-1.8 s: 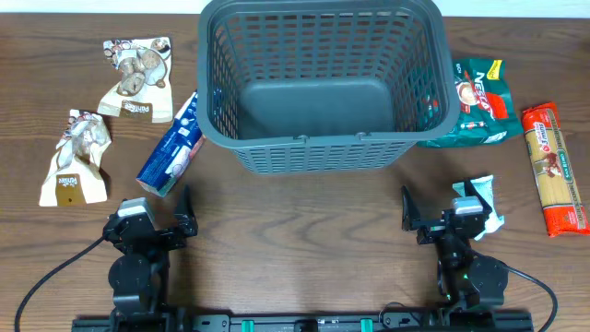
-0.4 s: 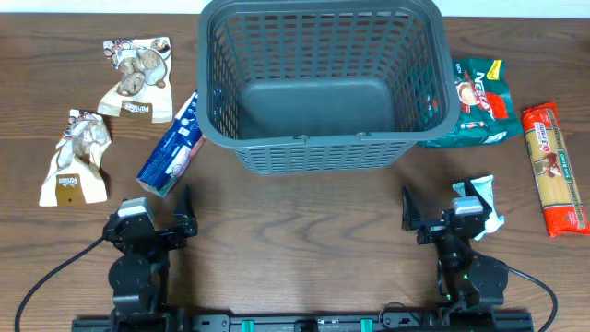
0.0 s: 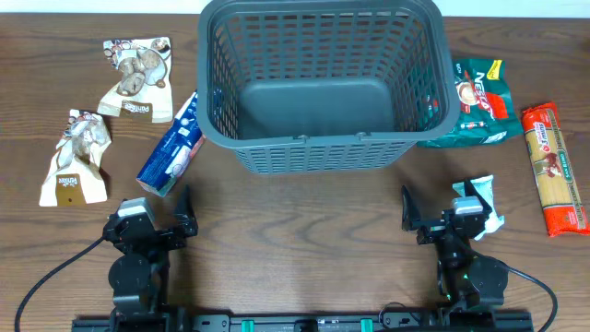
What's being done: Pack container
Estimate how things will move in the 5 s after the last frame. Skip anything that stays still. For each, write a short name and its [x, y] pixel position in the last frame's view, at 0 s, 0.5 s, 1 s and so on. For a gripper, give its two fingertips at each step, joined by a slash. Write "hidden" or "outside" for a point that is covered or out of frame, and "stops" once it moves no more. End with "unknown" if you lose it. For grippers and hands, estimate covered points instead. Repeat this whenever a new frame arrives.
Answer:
robot's left gripper: [128, 200]/[177, 190] [128, 200]/[177, 190] [118, 194]/[169, 182] [112, 121]/[167, 113] [98, 128]/[152, 122] [136, 141]/[180, 146] [139, 139]/[180, 148] [141, 127]/[178, 146] [172, 125]/[204, 146] [174, 130]/[206, 151] [167, 137]/[200, 156]

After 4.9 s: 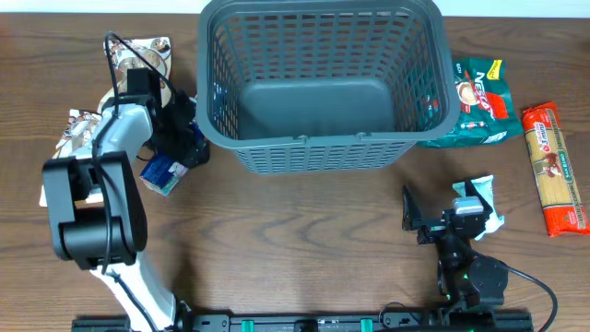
blue tissue pack: [180, 144] [176, 140] [165, 125] [141, 94] [109, 54] [136, 47] [242, 41] [302, 53] [318, 64] [314, 84] [317, 102]
robot's left gripper: [168, 137]/[200, 156] [178, 144]/[187, 149] [175, 140]/[181, 143] [127, 92]/[135, 94] [96, 27]/[108, 29] outside/[147, 3] [258, 22]/[265, 30] [310, 60]/[314, 69] [310, 76]/[314, 84] [308, 90]/[311, 96] [311, 116]/[314, 123]

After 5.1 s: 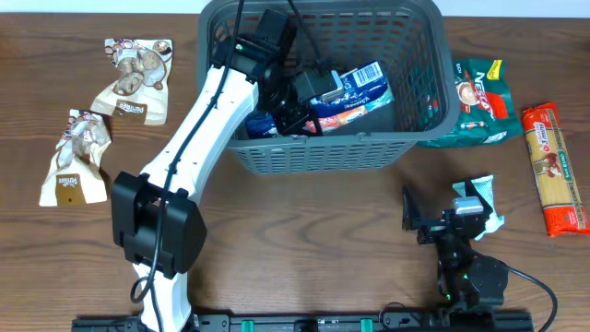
blue tissue pack: [318, 104] [316, 108] [314, 111] [316, 120] [317, 127] stops
robot's left gripper: [312, 117]/[314, 123] [308, 122]/[311, 128] [306, 120]/[311, 134] [303, 106]/[317, 143] [313, 56]/[334, 97] outside/[287, 13] [46, 12]/[118, 11] outside/[54, 54] [16, 47]/[76, 41] [62, 61]/[109, 62] [80, 51]/[122, 59]

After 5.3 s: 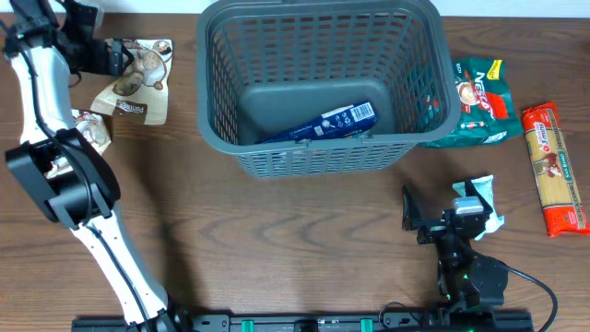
beige mushroom pouch: [136, 81] [136, 81] [142, 80] [153, 78] [157, 77] [157, 77] [148, 77] [151, 81] stops
robot's left gripper: [83, 53]/[124, 59] [113, 76]/[148, 77] [134, 71]/[166, 73] [150, 75]/[150, 75] [150, 76]/[151, 76] [149, 77]/[149, 77] [134, 61]/[135, 62] [99, 11]/[102, 11] [92, 55]/[135, 50] [131, 82]/[169, 77] [132, 81]/[171, 76]

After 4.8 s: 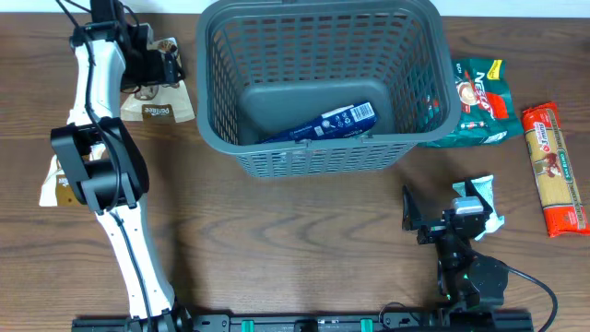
beige mushroom pouch: [155, 81] [155, 81] [155, 81] [156, 81] [154, 81] [150, 81] [140, 55] [127, 19] [168, 11] [272, 39] [284, 53]
robot's left gripper: [135, 81]/[174, 76] [129, 78]/[168, 73] [128, 86]/[166, 80] [129, 86]/[166, 80] [146, 85]/[148, 84] [145, 85]/[147, 84] [122, 44]/[124, 44] outside outside [277, 0]/[278, 2] [289, 38]/[291, 39]

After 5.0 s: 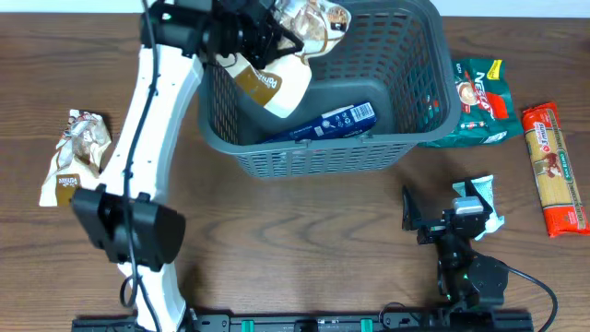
beige mushroom pouch: [284, 53] [283, 73] [283, 92] [282, 111] stops
robot's left gripper: [289, 38]/[291, 39] [286, 69]/[288, 70] [279, 88]/[280, 89] [259, 77]/[291, 106] [272, 61]/[303, 92] outside/[249, 17] [50, 78]/[121, 75] [6, 139]/[71, 118] [37, 170]/[90, 155] [30, 158]/[83, 151] [59, 167]/[106, 164]

